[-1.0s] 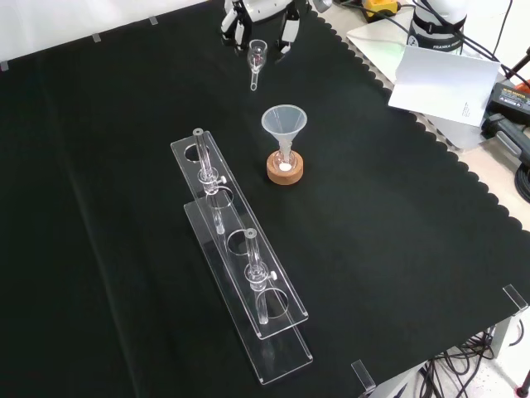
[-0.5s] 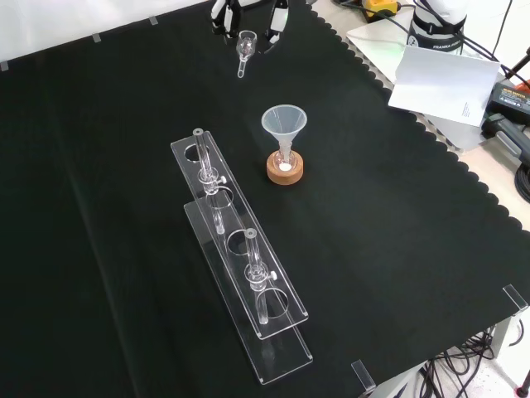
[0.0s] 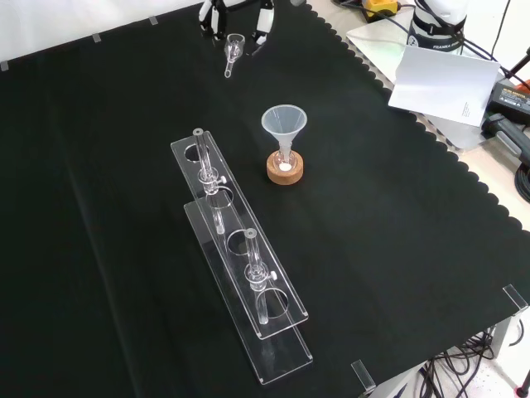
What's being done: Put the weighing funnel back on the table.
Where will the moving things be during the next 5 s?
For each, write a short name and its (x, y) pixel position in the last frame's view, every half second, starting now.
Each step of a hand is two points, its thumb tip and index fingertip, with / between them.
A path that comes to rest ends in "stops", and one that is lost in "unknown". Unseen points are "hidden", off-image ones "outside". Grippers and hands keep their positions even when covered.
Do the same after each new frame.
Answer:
glass weighing funnel: (233, 51) (219, 57) (204, 81) (190, 107) (184, 120) (185, 131) (184, 141) (185, 146) (185, 149) stops
five-fingered robot hand: (251, 55)/(219, 45) (237, 59)/(204, 50) (220, 82)/(189, 74) (206, 108)/(176, 102) (200, 120)/(171, 116) (200, 131)/(171, 126) (199, 141)/(170, 137) (200, 146)/(171, 142) (200, 149)/(171, 144) (200, 150)/(172, 146) (200, 153)/(172, 149)

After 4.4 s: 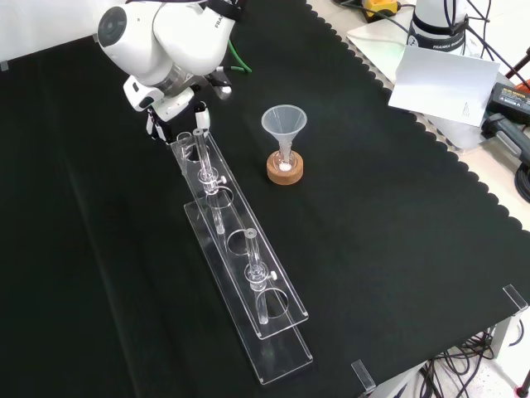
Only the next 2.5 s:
five-fingered robot hand: (200, 149)/(171, 145) (200, 152)/(172, 149) (201, 155)/(173, 152) (201, 154)/(172, 152) (201, 148)/(166, 152) (208, 141)/(161, 148)

